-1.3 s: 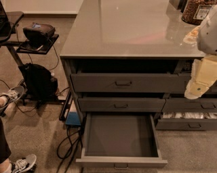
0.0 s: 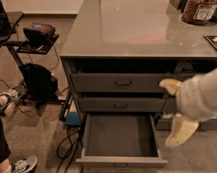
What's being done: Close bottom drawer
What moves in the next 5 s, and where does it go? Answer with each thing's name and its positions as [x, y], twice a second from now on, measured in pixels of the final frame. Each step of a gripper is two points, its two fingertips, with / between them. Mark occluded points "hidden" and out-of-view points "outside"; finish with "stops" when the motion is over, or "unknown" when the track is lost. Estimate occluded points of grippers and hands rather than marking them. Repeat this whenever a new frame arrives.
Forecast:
white robot gripper with yellow fingers: [160, 84]/[168, 145] [151, 118]/[156, 159] [142, 153]/[144, 172] [139, 161]/[140, 172] [139, 163]/[140, 172] [141, 163]/[142, 172] [145, 163]/[145, 172] [148, 163]/[148, 172] [149, 163]/[149, 172] [149, 163]/[148, 172] [147, 162]/[147, 172]

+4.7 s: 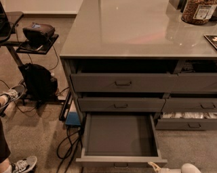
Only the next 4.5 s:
gray drawer with metal handle: [121, 138] [121, 136] [121, 136] [120, 132] [121, 127] [120, 123] [120, 119] [120, 116] [120, 116] [120, 113]
white robot gripper with yellow fingers: [149, 163]/[148, 172] [147, 161]/[146, 172] [146, 160]/[145, 172] [142, 155]/[141, 172] [140, 149]/[140, 172] [140, 146]/[139, 172] [140, 141]/[138, 168] [140, 137]/[137, 162] [140, 132]/[137, 156] [141, 128]/[138, 151]

